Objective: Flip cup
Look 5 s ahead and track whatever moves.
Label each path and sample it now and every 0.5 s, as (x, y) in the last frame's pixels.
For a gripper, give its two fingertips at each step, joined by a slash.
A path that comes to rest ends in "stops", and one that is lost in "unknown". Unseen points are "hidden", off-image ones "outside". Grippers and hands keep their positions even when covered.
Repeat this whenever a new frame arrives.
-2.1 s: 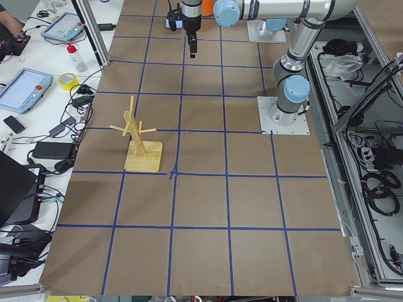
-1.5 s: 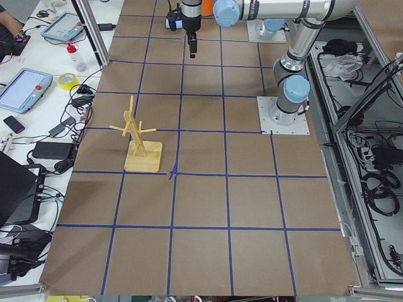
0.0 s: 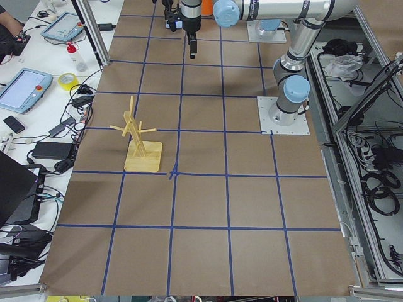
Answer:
light blue cup: (173, 24) (173, 20) (173, 17) (175, 35) (177, 55) (179, 59) (180, 63) (181, 66) stops
robot's left gripper: (193, 59)/(190, 46) (193, 59)/(190, 46) (193, 59)/(190, 46) (192, 59)/(189, 46) (191, 60)/(188, 47) (191, 60)/(188, 47) (191, 60)/(188, 47) (191, 61)/(189, 48) (191, 61)/(189, 48) (191, 63)/(188, 50) (182, 71)/(181, 57)
robot's right gripper: (169, 26)/(171, 18) (169, 28)/(171, 20) (167, 23)/(169, 16) (173, 43)/(169, 36) (183, 62)/(174, 55) (187, 69)/(175, 66) (188, 71)/(176, 70) (188, 72)/(175, 71) (187, 66)/(172, 63) (188, 42)/(175, 36) (199, 16)/(188, 10)

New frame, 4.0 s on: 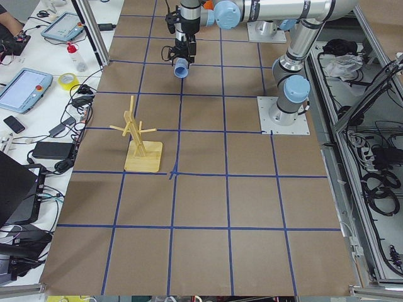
light blue cup: (181, 69) (181, 69) (181, 69) (181, 69) (181, 69) (181, 69) (181, 69) (171, 73) (160, 78) (153, 83) (154, 90)
robot's left gripper: (191, 61)/(189, 48) (191, 62)/(188, 49) (182, 70)/(181, 57) (176, 75)/(175, 60) (179, 74)/(177, 59) (183, 73)/(180, 59) (182, 68)/(180, 61) (173, 60)/(173, 59) (161, 63)/(160, 63) (152, 79)/(152, 78) (153, 91)/(153, 91)
robot's right gripper: (187, 67)/(173, 64) (187, 43)/(174, 38) (199, 18)/(188, 12) outside outside outside outside outside outside outside outside

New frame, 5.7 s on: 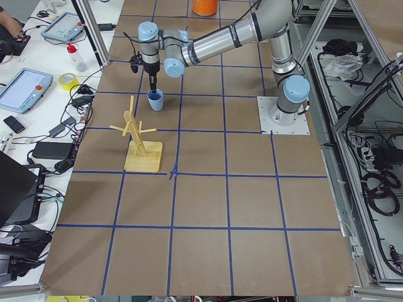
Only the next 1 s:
robot's left gripper: (155, 91)/(155, 83) (168, 70)/(167, 58) (183, 54)/(182, 41)

